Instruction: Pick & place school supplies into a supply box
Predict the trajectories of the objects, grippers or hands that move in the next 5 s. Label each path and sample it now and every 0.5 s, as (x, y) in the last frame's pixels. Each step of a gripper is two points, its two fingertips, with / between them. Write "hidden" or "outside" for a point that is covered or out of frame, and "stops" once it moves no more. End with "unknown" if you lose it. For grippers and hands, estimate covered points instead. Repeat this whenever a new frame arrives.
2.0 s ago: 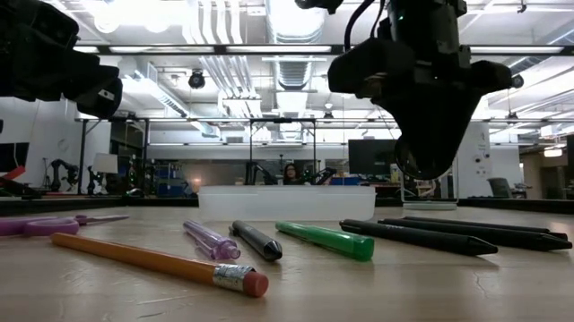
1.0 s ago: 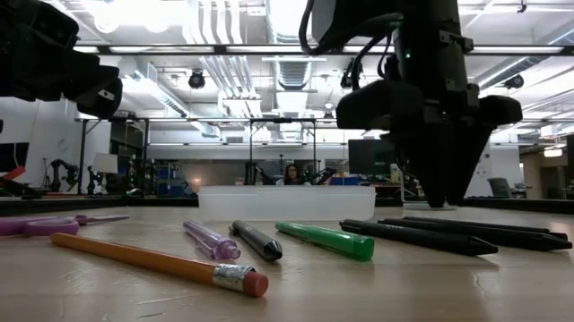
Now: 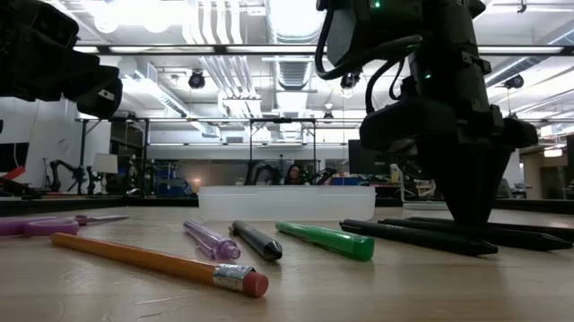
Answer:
black pen: (491, 227) (452, 203) (413, 178) (332, 151) (304, 140) (300, 159) (296, 178) (292, 197) (292, 208) stops
robot's right gripper: (481, 242)/(484, 241) (501, 211)/(501, 211) (407, 180)/(407, 180) (324, 151)/(324, 151) (300, 142)/(300, 142) (292, 185)/(292, 185) (290, 207)/(290, 207) (291, 202)/(291, 200) (304, 177)/(305, 175) (302, 166)/(304, 164) (304, 157)/(306, 156)

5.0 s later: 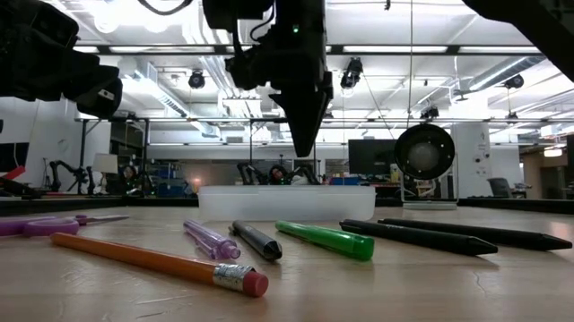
robot's right gripper: (304, 157)/(306, 156) (310, 141)/(312, 140) (335, 130)/(339, 128) (355, 118)/(358, 117) (375, 77)/(382, 77) (400, 116)/(412, 121) (421, 156)/(432, 159) (426, 201)/(437, 201) (420, 210)/(428, 209) (430, 245)/(439, 242) (430, 242)/(437, 240)

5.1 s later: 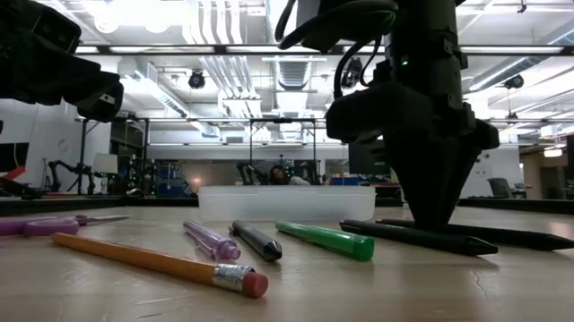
black pen: (478, 233) (484, 221) (453, 165) (371, 152) (318, 149) (290, 168) (282, 186) (284, 199) (285, 209) stops
robot's left gripper: (111, 101)/(96, 95) (111, 101)/(96, 95) (111, 101)/(96, 95) (111, 101)/(96, 95) (111, 101)/(96, 95) (111, 109)/(96, 103) (112, 120)/(97, 115) stops
robot's right gripper: (433, 242)/(438, 241) (476, 226)/(477, 225) (429, 166)/(429, 166) (355, 154)/(355, 154) (301, 140)/(301, 140) (283, 174)/(283, 174) (277, 182)/(277, 181) (287, 181)/(289, 180) (297, 175)/(301, 177) (304, 157)/(313, 161) (340, 159)/(348, 160)

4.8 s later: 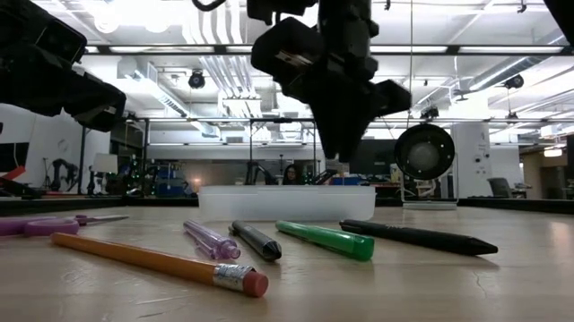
black pen: (419, 237) (419, 237) (419, 237) (419, 237) (419, 237) (422, 237) (415, 231) (378, 210) (341, 188) (302, 156) (286, 146)
robot's right gripper: (332, 160)/(341, 162) (350, 156)/(360, 158) (371, 163)/(384, 165) (384, 204)/(396, 205) (387, 240)/(401, 241) (394, 250)/(404, 250) (393, 250)/(398, 250) (387, 236)/(388, 236) (336, 195)/(336, 195) (289, 147)/(289, 147) (284, 147)/(284, 147)

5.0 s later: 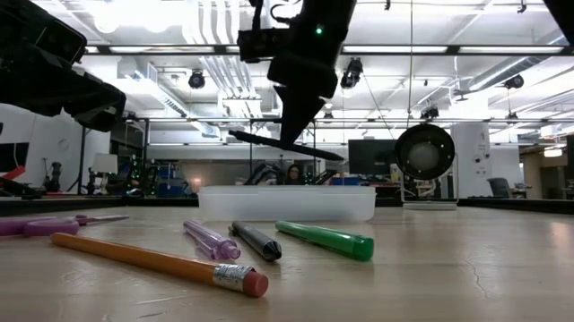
black pen: (286, 146) (283, 157) (281, 172) (291, 181) (291, 197) (291, 209) stops
robot's right gripper: (284, 147)/(284, 147) (282, 159)/(282, 159) (280, 173)/(280, 173) (289, 185)/(289, 183) (283, 183)/(284, 180) (275, 173)/(278, 173) (244, 139)/(251, 145) (256, 131)/(269, 138) (227, 129)/(241, 136) (269, 183)/(284, 185) (278, 193)/(290, 193)

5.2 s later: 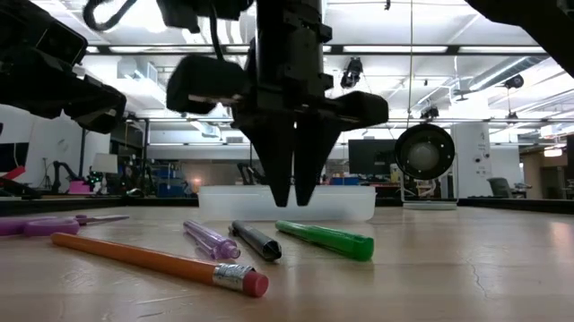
green pen: (326, 239) (326, 239) (326, 239) (326, 239) (328, 240) (327, 240) (330, 238) (337, 221) (316, 179) (298, 178) (293, 172)
robot's right gripper: (287, 205)/(301, 204) (280, 210)/(291, 210) (279, 210)/(294, 209) (276, 213)/(289, 213) (293, 249)/(307, 247) (285, 240)/(296, 239) (291, 241)/(298, 240) (300, 221)/(300, 221) (269, 179)/(269, 179) (259, 172)/(259, 172) (257, 161)/(257, 161)

